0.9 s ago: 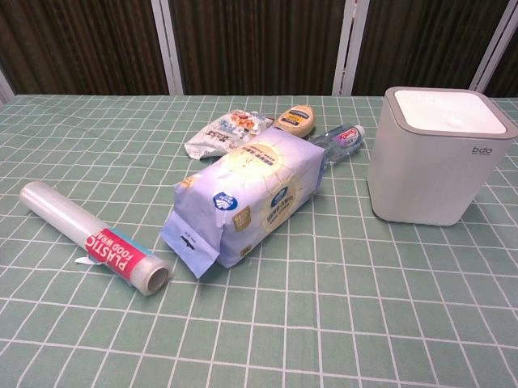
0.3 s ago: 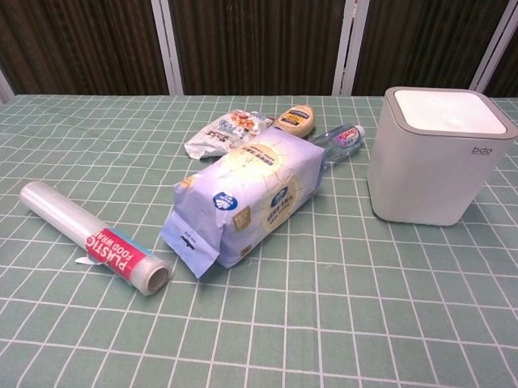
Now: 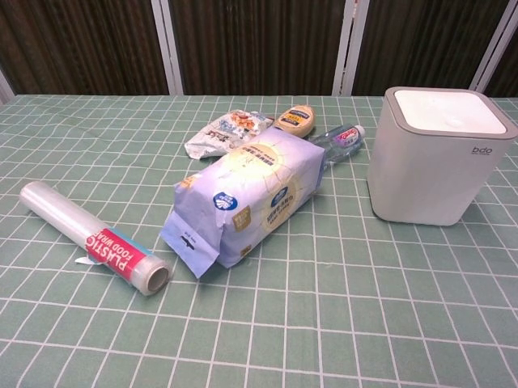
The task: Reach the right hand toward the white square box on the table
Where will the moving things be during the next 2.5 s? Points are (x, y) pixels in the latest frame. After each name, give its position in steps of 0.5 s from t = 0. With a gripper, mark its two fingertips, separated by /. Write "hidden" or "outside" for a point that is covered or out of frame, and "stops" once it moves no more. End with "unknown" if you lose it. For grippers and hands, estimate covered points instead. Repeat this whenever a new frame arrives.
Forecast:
white hinged bin lid: (449, 112) (449, 112) (449, 112) (449, 112) (454, 89) (450, 73)
black robot gripper: outside outside (464, 119)/(467, 122) (464, 121)/(467, 125) (490, 88)/(493, 91) outside

